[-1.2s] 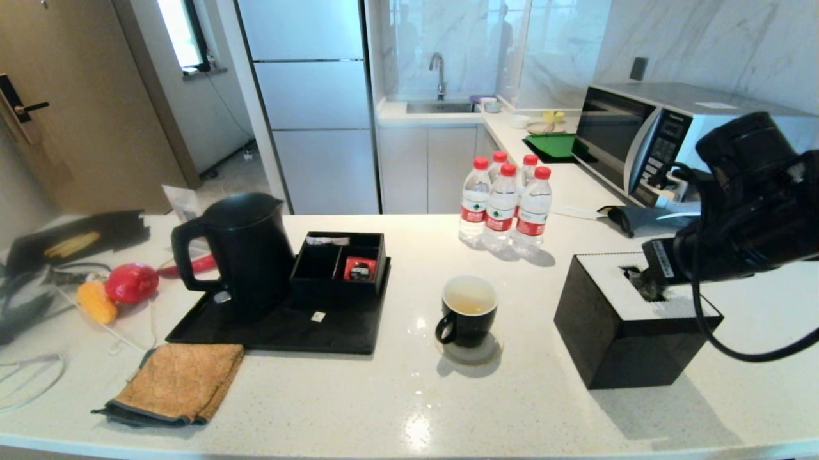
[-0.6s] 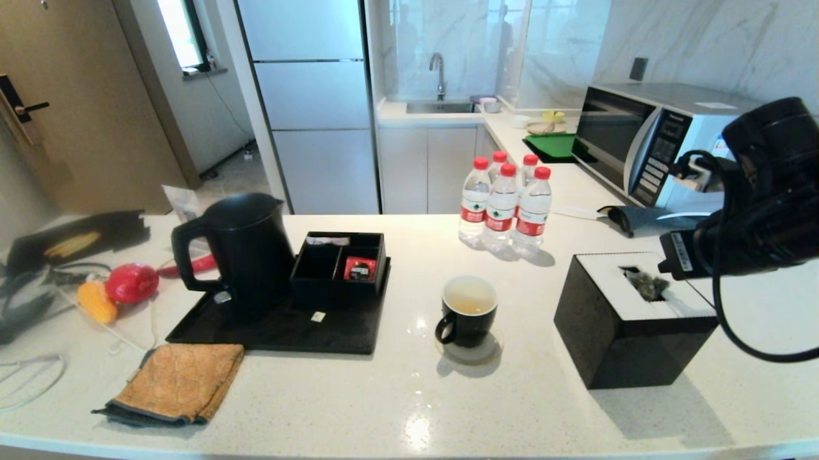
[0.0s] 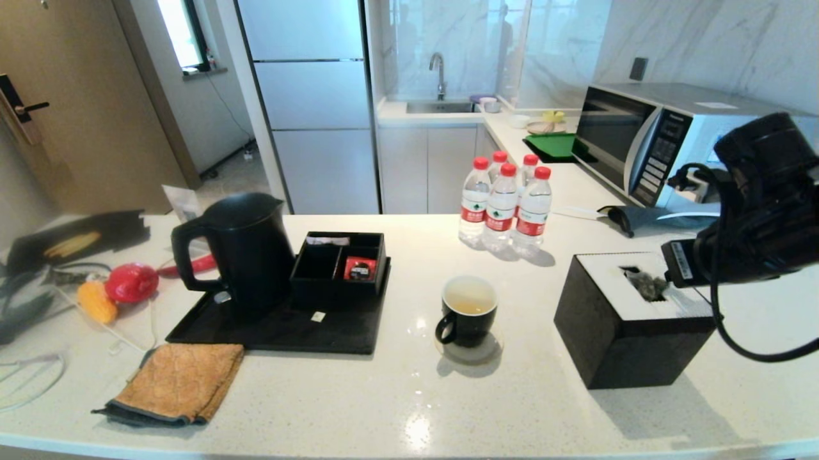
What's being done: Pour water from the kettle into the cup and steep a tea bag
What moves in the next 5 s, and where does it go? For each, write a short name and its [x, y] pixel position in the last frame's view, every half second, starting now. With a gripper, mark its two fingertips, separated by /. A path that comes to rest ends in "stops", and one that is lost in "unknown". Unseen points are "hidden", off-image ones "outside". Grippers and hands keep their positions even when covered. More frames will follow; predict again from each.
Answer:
robot's right gripper: [670, 277]/[671, 277] [660, 280]/[662, 280] [650, 283]/[651, 283] [646, 289]/[647, 289] [652, 268]/[653, 268] [705, 252]/[706, 252] [812, 267]/[814, 267] outside outside outside outside

